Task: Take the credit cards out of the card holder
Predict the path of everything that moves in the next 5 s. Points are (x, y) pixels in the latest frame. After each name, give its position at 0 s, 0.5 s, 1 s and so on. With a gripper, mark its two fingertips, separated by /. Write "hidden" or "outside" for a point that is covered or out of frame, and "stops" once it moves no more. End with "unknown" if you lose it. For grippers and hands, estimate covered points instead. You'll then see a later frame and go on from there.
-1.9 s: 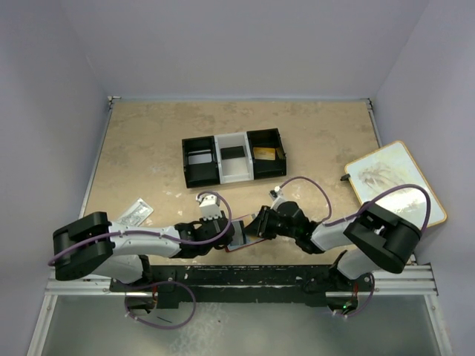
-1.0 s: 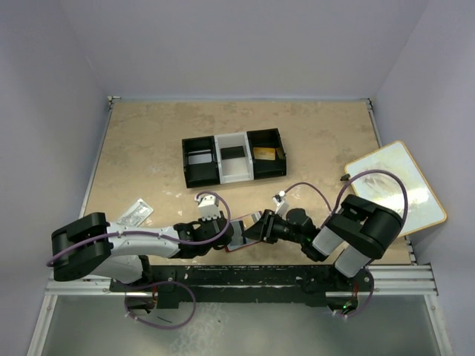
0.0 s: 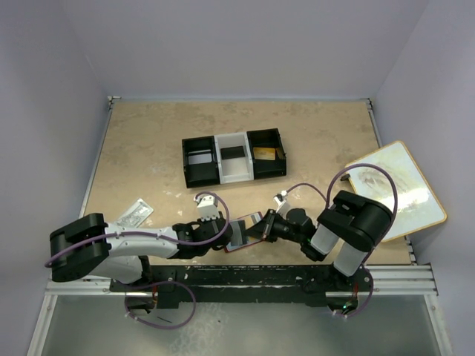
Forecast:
black credit card: (238, 233) (239, 232) (240, 232) (241, 229) (243, 224) (245, 223) (247, 225) (248, 225) (252, 214) (258, 203) (260, 201)
robot's left gripper: (226, 231)/(229, 231) (226, 231)/(229, 231) (227, 231)/(230, 231) (227, 231)/(229, 231) (226, 231)/(229, 231) (226, 231)/(230, 231) (235, 232)/(239, 232) (240, 233)/(241, 233) (232, 233)/(235, 233) (214, 225)/(222, 225) (187, 191)/(204, 187)
robot's right gripper: (244, 232)/(244, 232) (245, 231)/(246, 231) (240, 229)/(241, 230) (243, 229)/(243, 229) (248, 224)/(248, 224) (248, 222)/(248, 222) (248, 223)/(248, 223) (246, 225)/(247, 226) (251, 215)/(251, 215) (262, 207)/(262, 207) (259, 192)/(259, 192)

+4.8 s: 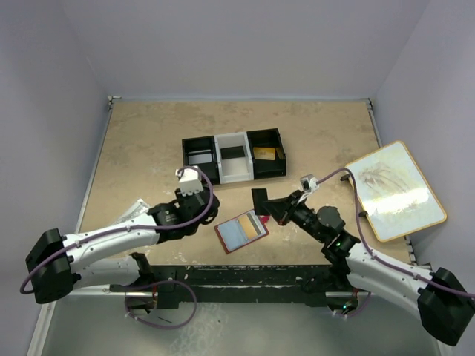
robot's left gripper: (198, 204)/(213, 202) (153, 177)/(175, 169) (138, 179)/(163, 172) (132, 178)/(157, 170) (133, 178)/(158, 170) stops
robot's right gripper: (262, 202)/(262, 202) (252, 172)/(252, 172) (234, 154)/(234, 154) (236, 151)/(236, 151) (234, 149)/(234, 149) stops

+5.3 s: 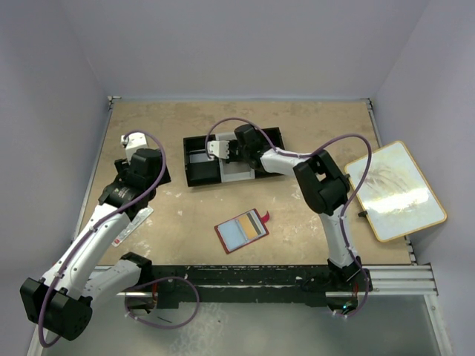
gold credit card: (250, 226) (250, 226) (250, 226) (250, 226) (247, 225) (243, 223) (238, 220) (244, 225) stops
robot's left gripper: (136, 178)/(161, 171) (137, 178)/(161, 171) (138, 178)/(162, 172) (153, 180)/(177, 176) (204, 200)/(224, 202) (218, 217)/(234, 220) (220, 231)/(235, 233) (242, 243)/(256, 245) (229, 232)/(244, 234) (220, 220)/(235, 221) (223, 219)/(237, 220)
robot's right gripper: (233, 149)/(233, 147) (234, 154)/(234, 143) (232, 145)/(236, 132) (247, 177)/(256, 171) (251, 228)/(260, 229) (251, 228)/(261, 231) (238, 208)/(249, 210) (238, 207)/(252, 207) (253, 207)/(262, 208) (246, 219)/(251, 221) (249, 225)/(252, 226)

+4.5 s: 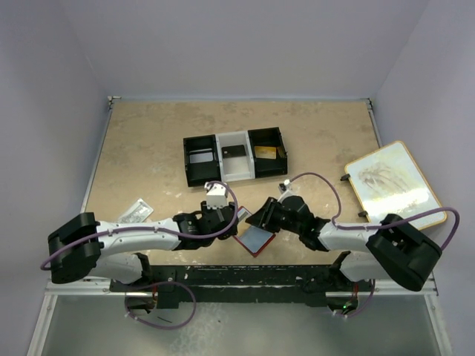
robot's left gripper: (221, 220)/(236, 221) (224, 218)/(238, 220) (229, 217)/(240, 218) (230, 220)/(236, 221) (229, 220)/(234, 221) (229, 220)/(234, 221) (231, 215)/(238, 216) (232, 214)/(239, 215) (231, 213)/(238, 214) (234, 216)/(240, 217) (232, 220)/(237, 221)
robot's right gripper: (246, 220)/(250, 222) (248, 225)/(251, 226) (247, 226)/(248, 227) (246, 228)/(246, 228) (249, 231)/(249, 231) (250, 229)/(252, 231) (257, 215)/(264, 222) (262, 208)/(268, 214) (256, 226)/(261, 230) (250, 226)/(255, 230) (249, 227)/(252, 230)

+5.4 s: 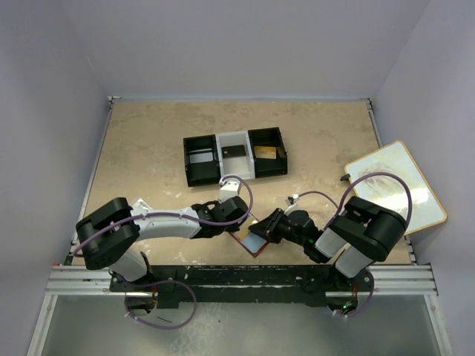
robot's left gripper: (231, 221)/(236, 221) (232, 221)/(236, 221) (232, 221)/(236, 222) (234, 222)/(238, 222) (243, 220)/(248, 220) (237, 222)/(241, 223) stops

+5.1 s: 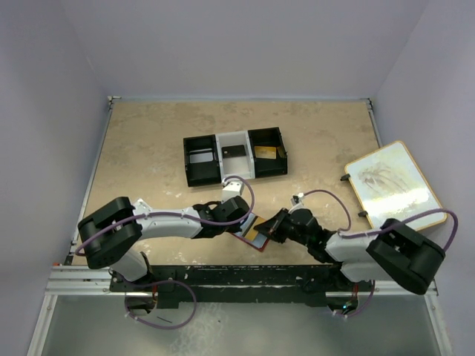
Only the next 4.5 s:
gold credit card: (254, 228) (267, 219) (279, 200) (280, 165) (271, 147) (266, 148) hidden hidden hidden hidden
robot's left gripper: (235, 222)/(238, 223) (228, 219)/(231, 220) (201, 201)/(223, 202) (162, 184)/(190, 183) (152, 182)/(180, 181) (149, 182)/(176, 180) stops
robot's right gripper: (255, 227)/(255, 227) (266, 221)/(266, 221) (278, 200)/(278, 200) (280, 166)/(280, 166) (274, 142)/(274, 142) (274, 140)/(274, 140) (272, 142)/(272, 142) (268, 146)/(268, 146) (266, 148)/(266, 148) (266, 151)/(268, 148)

